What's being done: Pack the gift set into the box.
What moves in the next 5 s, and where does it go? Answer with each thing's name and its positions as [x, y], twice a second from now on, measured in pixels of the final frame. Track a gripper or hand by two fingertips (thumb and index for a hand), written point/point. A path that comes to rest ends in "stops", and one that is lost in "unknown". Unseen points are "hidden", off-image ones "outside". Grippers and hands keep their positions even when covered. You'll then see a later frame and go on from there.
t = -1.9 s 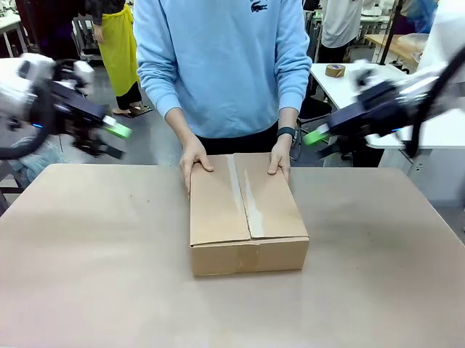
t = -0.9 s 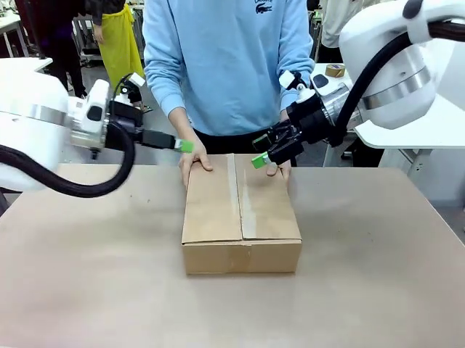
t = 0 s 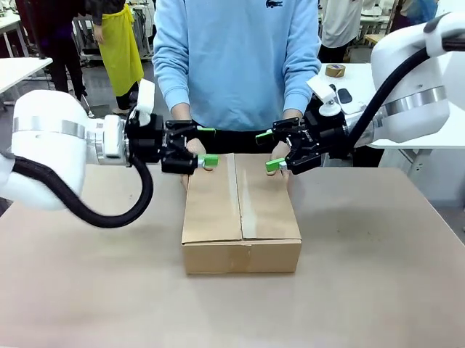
roll of brown packing tape: [335, 70] [335, 70] [335, 70] [335, 70] [335, 70] [335, 70] [335, 70] [335, 70] [340, 66] [299, 82] [254, 108]
hand on the left: [211, 170]/[187, 189] [211, 170]/[187, 189] [211, 170]/[186, 189] [210, 169]/[186, 188] [209, 168]/[185, 187] [223, 162]/[207, 176] [245, 160]/[238, 171] [286, 138]/[278, 147] [320, 101]/[315, 111] [304, 74]/[302, 86] [245, 115]/[247, 124]
hand on the right: [270, 174]/[287, 187] [270, 174]/[287, 186] [271, 173]/[287, 186] [271, 172]/[287, 185] [271, 171]/[286, 184] [277, 161]/[287, 168] [295, 125]/[301, 128] [319, 84]/[329, 83] [335, 61]/[346, 61] [293, 80]/[294, 96] [248, 91]/[255, 106]
robot's left gripper: [218, 163]/[216, 135] [197, 189]/[200, 159] [213, 208]/[212, 182] [213, 214]/[215, 189] stops
robot's right gripper: [256, 143]/[265, 166] [257, 172]/[266, 191] [255, 182]/[264, 202] [259, 181]/[266, 202] stops

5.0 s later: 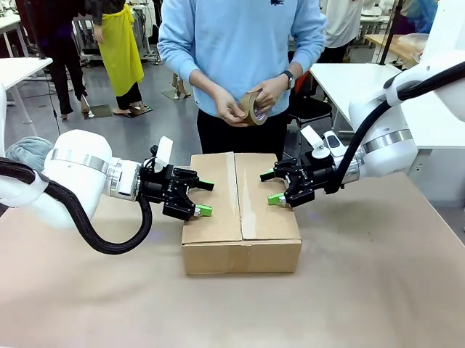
roll of brown packing tape: [254, 108] [247, 110] [243, 125] [243, 129] [242, 131] [241, 132] [239, 132] [238, 131] [239, 131] hidden hidden
hand on the left: [245, 115]/[247, 124] [238, 98]/[229, 102] [244, 218]/[237, 225] [248, 252]/[239, 258] [261, 253]/[245, 259] [279, 241]/[255, 255] [279, 222]/[254, 250] [273, 192]/[252, 227] [268, 171]/[249, 206] [267, 156]/[247, 187] [264, 147]/[246, 173]
hand on the right: [248, 91]/[255, 106] [248, 89]/[254, 104] [242, 113]/[251, 124] [240, 121]/[250, 130] [239, 124]/[249, 133] [238, 124]/[248, 133] [236, 125]/[247, 133] [235, 124]/[245, 135] [237, 125]/[247, 137] [243, 131]/[251, 144] [246, 140]/[253, 152]

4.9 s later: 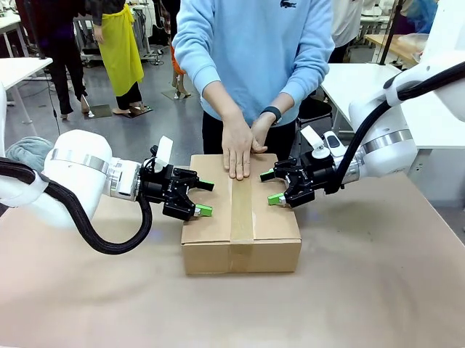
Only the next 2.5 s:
hand on the left: [267, 149]/[246, 176] [251, 141]/[246, 162] [243, 152]/[237, 158] [229, 154]/[222, 164] [198, 156]/[192, 167] [206, 155]/[201, 167]
hand on the right: [246, 141]/[254, 152] [246, 139]/[251, 152] [247, 143]/[257, 152] [268, 154]/[276, 165] [274, 154]/[280, 165] [272, 154]/[280, 166]
robot's left gripper: [213, 213]/[215, 188] [213, 213]/[215, 188] [213, 213]/[215, 188] [213, 213]/[215, 188] [178, 177]/[181, 149] [90, 157]/[87, 133]
robot's right gripper: [259, 180]/[266, 201] [259, 180]/[266, 201] [259, 180]/[266, 201] [259, 180]/[266, 201] [295, 147]/[303, 169] [373, 130]/[375, 152]

